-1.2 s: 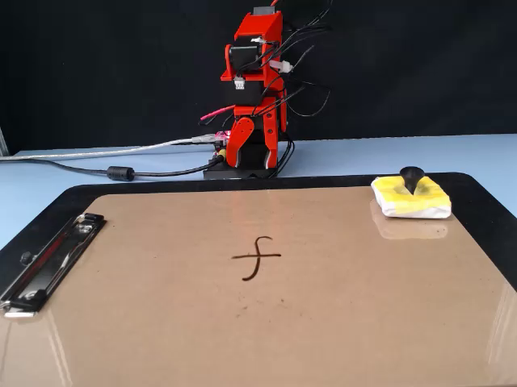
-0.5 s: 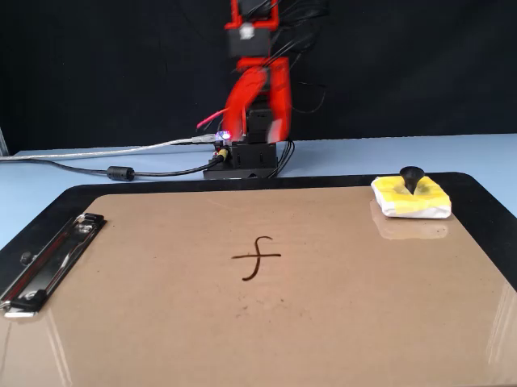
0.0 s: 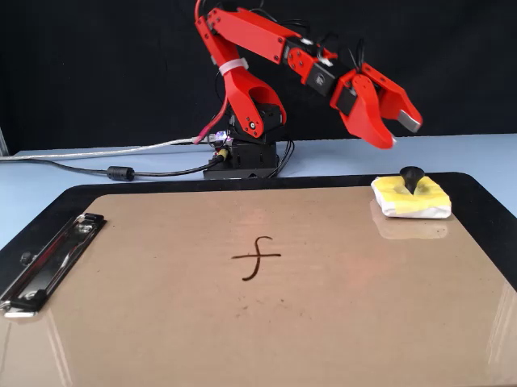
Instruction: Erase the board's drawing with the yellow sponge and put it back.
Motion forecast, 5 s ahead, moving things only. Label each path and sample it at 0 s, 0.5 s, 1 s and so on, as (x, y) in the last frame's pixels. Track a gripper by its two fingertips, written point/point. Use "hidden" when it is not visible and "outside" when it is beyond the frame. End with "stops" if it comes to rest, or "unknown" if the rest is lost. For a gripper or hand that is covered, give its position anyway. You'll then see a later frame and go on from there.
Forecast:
yellow sponge with black knob: (411, 196) (411, 196) (411, 196) (408, 189) (330, 198) (252, 206) (249, 231) (246, 257) (282, 227) (252, 237) (241, 249)
red robot gripper: (391, 148)/(418, 131) (404, 182)/(427, 166) (408, 197)/(428, 181) (408, 189)/(425, 177) (322, 198)/(343, 192) (237, 207)/(261, 207) (232, 236)/(256, 236) (227, 264)/(251, 264) (273, 232)/(293, 229) (237, 242)/(258, 240) (224, 253)/(246, 252)

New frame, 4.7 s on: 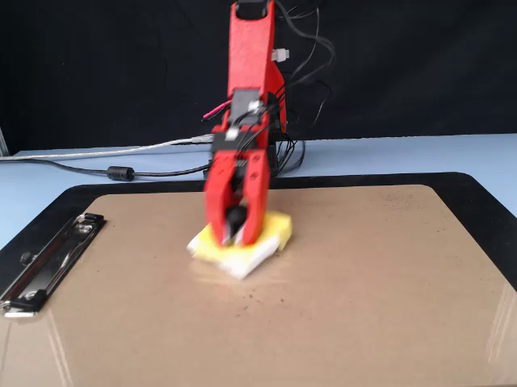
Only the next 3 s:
yellow sponge with black knob: (240, 242) (242, 254) (244, 265) (305, 244) (393, 197) (411, 192) (410, 197)
red robot gripper: (223, 246)/(244, 245) (225, 257)/(247, 257) (227, 268)/(250, 268) (302, 251)/(322, 247) (404, 202)/(420, 193) (386, 146)/(414, 133) (346, 101)/(388, 86)

